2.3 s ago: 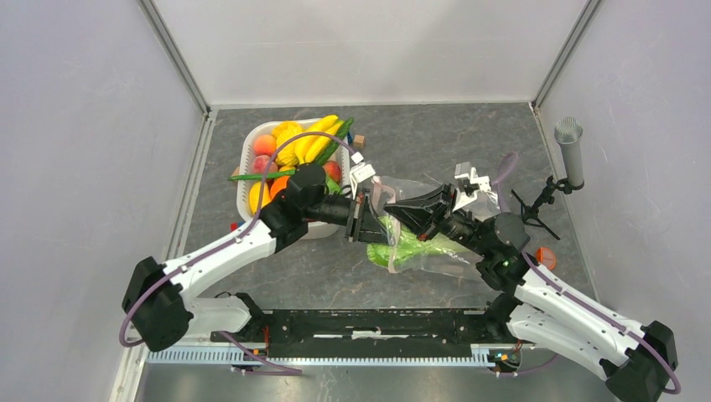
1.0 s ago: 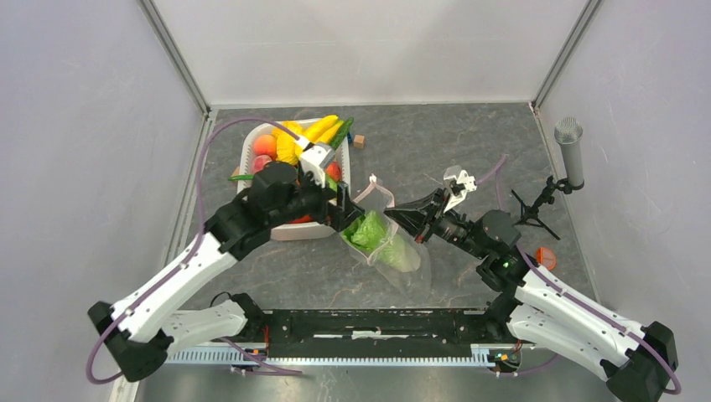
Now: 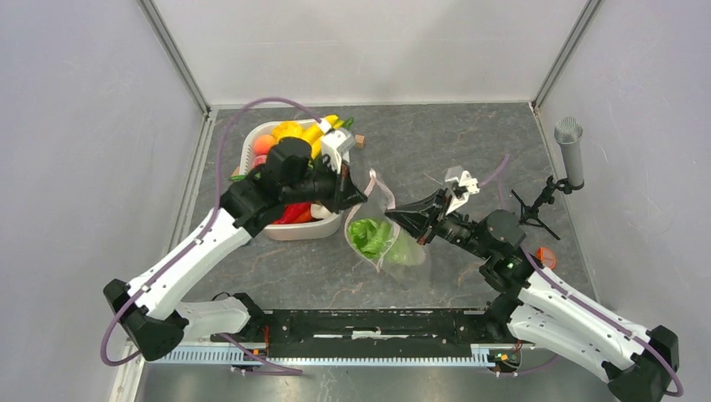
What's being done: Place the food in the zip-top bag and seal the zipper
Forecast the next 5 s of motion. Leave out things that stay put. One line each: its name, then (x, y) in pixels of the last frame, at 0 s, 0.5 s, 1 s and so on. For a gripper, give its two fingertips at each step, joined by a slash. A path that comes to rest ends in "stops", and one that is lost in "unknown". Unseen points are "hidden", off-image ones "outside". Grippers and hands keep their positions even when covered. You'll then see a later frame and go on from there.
clear zip-top bag: (389, 231) (388, 209) (402, 224) (401, 225) (397, 235) (398, 234) (398, 234) (398, 234) (398, 234) (399, 229) (403, 219)
green lettuce: (384, 241) (383, 218) (402, 234) (400, 237) (396, 248) (398, 245) (398, 245) (398, 245) (398, 245) (399, 241) (404, 231)
yellow banana bunch: (318, 138) (318, 138) (318, 138) (318, 138) (318, 138) (318, 138) (318, 136) (318, 133) (316, 129) (316, 136) (323, 181)
robot's left gripper: (367, 197)/(367, 197) (370, 177)/(370, 177) (378, 187)/(378, 187) (353, 186)/(367, 194) (303, 170)/(333, 176) (287, 162)/(312, 158) (295, 155)/(311, 150) (300, 154)/(312, 150) (303, 149)/(306, 148) (299, 150)/(301, 150) (294, 196)/(297, 196)
robot's right gripper: (386, 209)/(386, 209) (397, 184)/(397, 184) (402, 187)/(402, 187) (393, 203)/(393, 203) (395, 214)/(395, 214) (394, 212)/(394, 212) (395, 212)/(395, 212) (394, 211)/(394, 211) (396, 210)/(396, 210) (394, 208)/(394, 208) (394, 194)/(394, 194)

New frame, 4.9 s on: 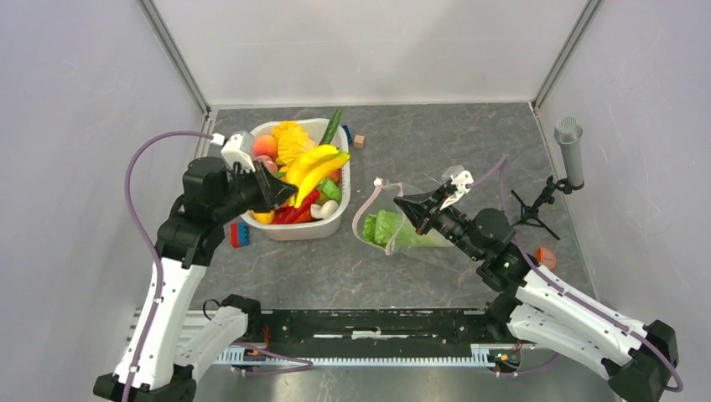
clear zip-top bag: (403, 219) (403, 219) (404, 221) (410, 221) (408, 229) (403, 234) (408, 230) stops
yellow banana bunch: (317, 171) (342, 207) (352, 210) (366, 207) (381, 211) (396, 219) (423, 225) (423, 223) stops
robot's left gripper: (293, 188)/(296, 188) (309, 216)/(312, 216) (319, 218)/(323, 218) (335, 212)/(339, 213) (360, 217)/(363, 219) (366, 208)/(383, 218) (310, 179)/(341, 194) (285, 170)/(319, 173) (318, 131)/(344, 135) (328, 111)/(352, 117) (335, 115)/(345, 119)
robot's right gripper: (395, 196)/(395, 196) (390, 196)/(390, 196) (387, 200)/(387, 200) (374, 215)/(374, 215) (375, 211)/(375, 211) (386, 209)/(386, 209) (425, 200)/(425, 200) (409, 200)/(409, 200) (407, 201)/(407, 201) stops

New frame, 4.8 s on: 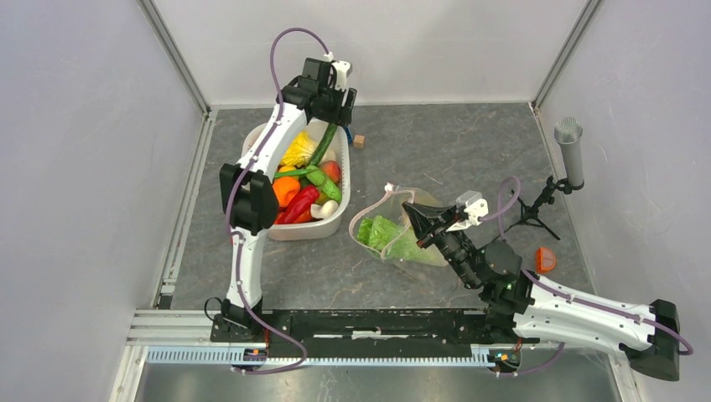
clear zip-top bag: (403, 228) (403, 228) (403, 228) (401, 228) (399, 228) (397, 227) (396, 224) (390, 221) (380, 219) (392, 215) (389, 216)
green lettuce: (399, 240) (399, 241) (399, 241) (397, 241) (396, 242) (395, 241) (389, 238) (380, 233) (374, 230) (385, 226) (379, 224)
yellow banana bunch: (419, 220) (419, 220) (419, 220) (417, 219) (416, 218) (415, 216) (413, 210) (406, 204) (395, 204) stops
dark green cucumber: (325, 140) (322, 141) (318, 145) (327, 158) (335, 172) (350, 188) (365, 196) (359, 190) (369, 196) (402, 221) (404, 232)
robot's left gripper: (331, 115)/(350, 121) (340, 119)/(341, 120) (320, 96)/(322, 97) (309, 104)/(311, 104) (290, 132)/(291, 132) (325, 153)/(325, 154) (338, 163)/(339, 163) (327, 159)/(328, 159) (340, 164)/(341, 164) (342, 169)/(359, 175) (321, 150)/(351, 158)
robot's right gripper: (404, 201)/(404, 201) (402, 202)/(402, 202) (404, 201)/(404, 201) (402, 202)/(402, 202) (401, 200)/(401, 200) (397, 201)/(397, 201) (394, 201)/(394, 201) (391, 200)/(391, 200) (387, 186)/(387, 186) (397, 180)/(397, 180) (404, 180)/(404, 180)

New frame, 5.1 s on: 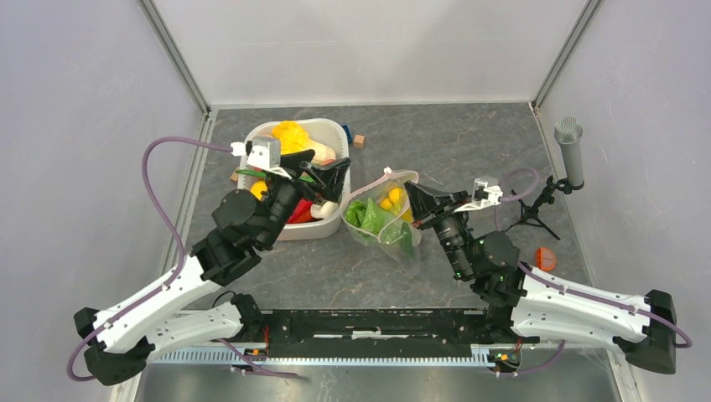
green lettuce: (377, 223) (389, 230) (382, 233) (389, 233) (385, 233) (384, 235) (383, 233) (384, 235) (384, 235) (384, 232) (383, 225)
dark green cucumber: (402, 233) (418, 236) (409, 234) (417, 238) (411, 235) stops
long thin green chili: (273, 174) (273, 177) (273, 177) (273, 177) (273, 177) (273, 177) (273, 177) (272, 177) (269, 177) (260, 164) (278, 157)
robot's left gripper: (315, 150)/(347, 157) (275, 162)/(307, 158) (274, 173)/(303, 167) (264, 173)/(291, 160) (244, 179)/(265, 159) (249, 185)/(263, 164) (247, 182)/(255, 162) (243, 179)/(248, 164) (241, 170)/(241, 170) (228, 157)/(228, 157) (247, 140)/(247, 140)

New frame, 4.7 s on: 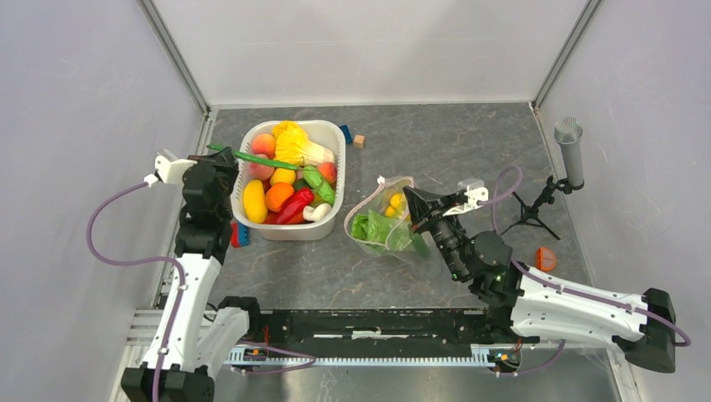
long thin green chili: (257, 159) (289, 157) (323, 165) (354, 176) (381, 195) (404, 223) (408, 225) stops
robot's left gripper: (227, 149)/(227, 149) (258, 137)/(258, 137) (297, 144)/(297, 144) (335, 153)/(335, 153) (348, 160)/(360, 157) (331, 154)/(361, 153) (274, 152)/(309, 147) (272, 171)/(305, 172) (269, 180)/(300, 188) (265, 186)/(289, 196) (269, 190)/(284, 197)
robot's right gripper: (406, 185)/(406, 185) (399, 177)/(399, 177) (392, 175)/(392, 175) (391, 175)/(391, 175) (397, 172)/(397, 172) (401, 173)/(401, 173) (410, 177)/(410, 177) (396, 180)/(396, 180) stops

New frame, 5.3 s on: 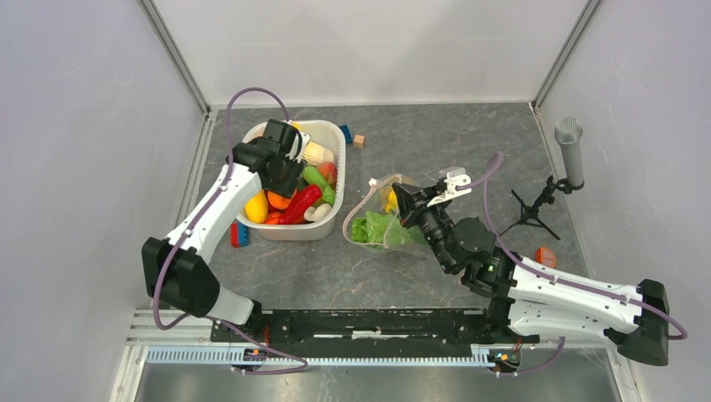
green lettuce: (386, 229) (386, 228) (387, 228) (390, 232) (394, 238) (389, 239) stops
yellow banana bunch: (398, 201) (398, 201) (399, 201) (398, 203) (397, 207) (393, 207) (393, 207) (392, 207) (390, 206) (387, 207) (381, 215)
red pepper: (301, 204) (309, 208) (311, 207) (310, 205) (310, 206) (311, 207) (313, 207) (323, 189) (343, 171) (372, 191) (383, 199)
robot's left gripper: (273, 187)/(288, 194) (280, 192)/(295, 198) (272, 189)/(299, 200) (271, 143)/(303, 148) (301, 166)/(326, 172) (308, 192)/(328, 206) (312, 202)/(321, 209) (305, 163)/(316, 171) (339, 165)/(345, 175) (371, 182)/(373, 195) (382, 190)/(387, 204)

